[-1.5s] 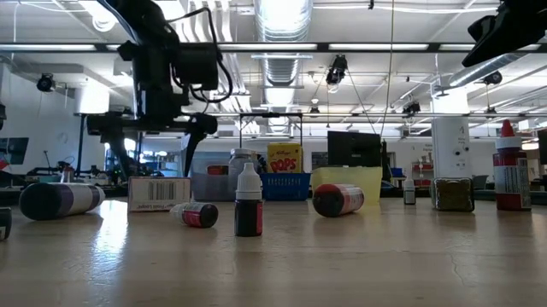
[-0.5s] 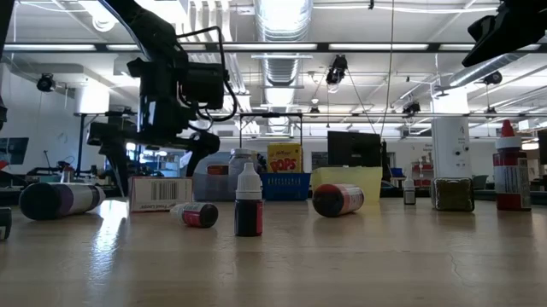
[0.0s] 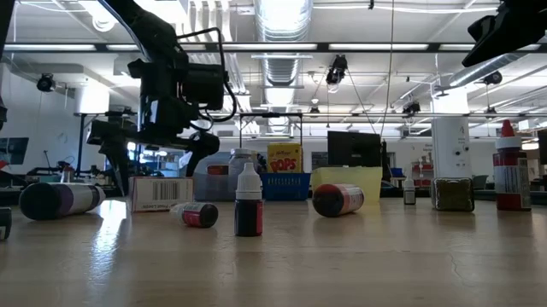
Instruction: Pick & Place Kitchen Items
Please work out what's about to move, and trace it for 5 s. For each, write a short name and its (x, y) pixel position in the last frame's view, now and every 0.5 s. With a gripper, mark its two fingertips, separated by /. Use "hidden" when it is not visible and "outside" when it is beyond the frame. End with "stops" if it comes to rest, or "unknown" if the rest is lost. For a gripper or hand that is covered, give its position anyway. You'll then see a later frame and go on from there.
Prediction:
red Froot Loops cereal box: (162, 194) (162, 171) (163, 148) (164, 125) (128, 148) (144, 153) (140, 160) (140, 164) (145, 166) (150, 167) (154, 168)
robot's left gripper: (181, 193)/(128, 192) (182, 190)/(138, 189) (198, 154)/(162, 154) (178, 113)/(141, 116) (149, 138)/(109, 141) (168, 142)/(130, 148) (165, 146)/(127, 153) (164, 151)/(122, 160) (170, 147)/(129, 155) (175, 141)/(134, 150) (178, 131)/(138, 140)

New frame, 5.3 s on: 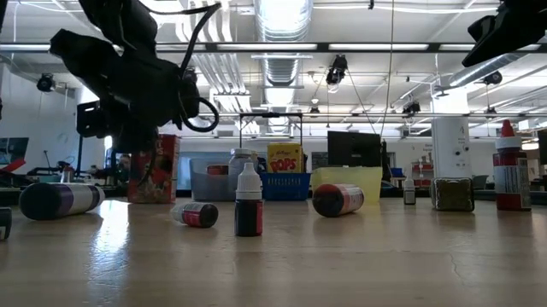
red Froot Loops cereal box: (154, 168) (154, 168) (154, 168) (154, 168) (154, 168) (154, 168) (154, 168) (154, 168) (154, 168) (158, 162) (179, 135)
robot's left gripper: (180, 124)/(140, 133) (177, 105)/(136, 117) (183, 47)/(166, 51) (172, 53)/(175, 36) (141, 84)/(136, 81) (133, 112)/(127, 113) (144, 140)/(133, 139) (147, 145)/(136, 146) (146, 145)/(137, 146) (145, 145)/(138, 145) (147, 141)/(142, 141)

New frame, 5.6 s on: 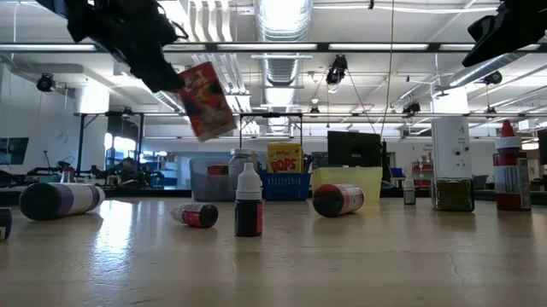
red Froot Loops cereal box: (205, 101) (254, 109) (276, 126) (284, 146) (284, 159) (284, 169) stops
robot's left gripper: (187, 92)/(183, 85) (234, 97)/(232, 94) (268, 110)/(268, 109) (271, 125)/(270, 127) (271, 138)/(270, 140) (271, 148)/(271, 151) (270, 148)/(270, 151) (269, 149)/(269, 152) (272, 145)/(272, 149) stops

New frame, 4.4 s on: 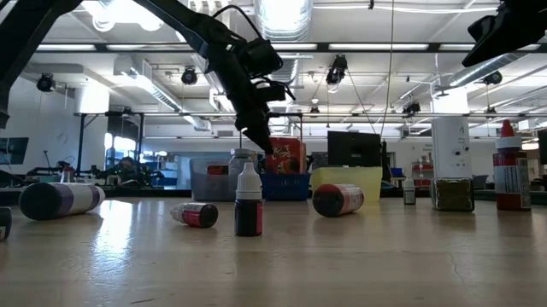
robot's left gripper: (270, 146)/(269, 150) (270, 144)/(270, 149) (272, 136)/(271, 140) (275, 123)/(274, 126) (278, 123)/(278, 125) (280, 129)/(280, 130) (278, 136)/(278, 137) (278, 138)/(278, 138) (278, 130)/(279, 131) (271, 119)/(271, 119) (250, 70)/(251, 69)

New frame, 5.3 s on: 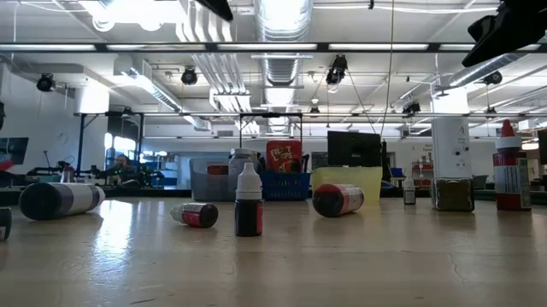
robot's left gripper: (230, 23)/(231, 22) outside outside outside outside outside (82, 4)/outside (38, 27)/outside outside outside outside

